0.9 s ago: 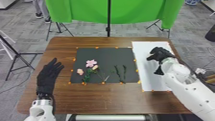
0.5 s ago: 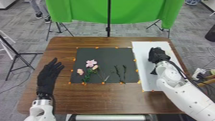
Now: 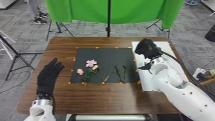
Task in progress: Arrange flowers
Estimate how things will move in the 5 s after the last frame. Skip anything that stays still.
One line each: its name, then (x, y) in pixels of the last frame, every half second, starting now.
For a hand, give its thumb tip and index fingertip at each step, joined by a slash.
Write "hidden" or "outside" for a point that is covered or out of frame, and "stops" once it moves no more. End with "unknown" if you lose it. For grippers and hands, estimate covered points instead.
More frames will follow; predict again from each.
white flower with yellow centre: hidden (112, 60) (107, 68) stops
cream rose: hidden (165, 55) (165, 55) (165, 55) hidden hidden (165, 55) (146, 55) (122, 54) (122, 63) (122, 64)
right hand: (138, 54)/(135, 52) (113, 62)/(110, 58) (108, 69)/(105, 66) (110, 69)/(106, 62) (139, 43)/(140, 37) (149, 50)/(150, 45) (159, 57)/(160, 52) (142, 57)/(142, 52) (119, 55)/(118, 50) (117, 62)/(117, 58) (115, 61)/(119, 55)

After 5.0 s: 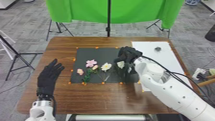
dark blue-green flower: (158, 49) (158, 49) (158, 49) hidden hidden hidden hidden hidden (133, 71) stops
right hand: (115, 61)/(119, 55) (114, 60)/(119, 55) (117, 57)/(123, 52) (129, 52)/(134, 44) (150, 53)/(153, 45) (156, 51)/(158, 47) (149, 50)/(152, 47) (133, 65)/(134, 61) (130, 71)/(133, 67) (140, 63)/(137, 58) (140, 62)/(140, 57)

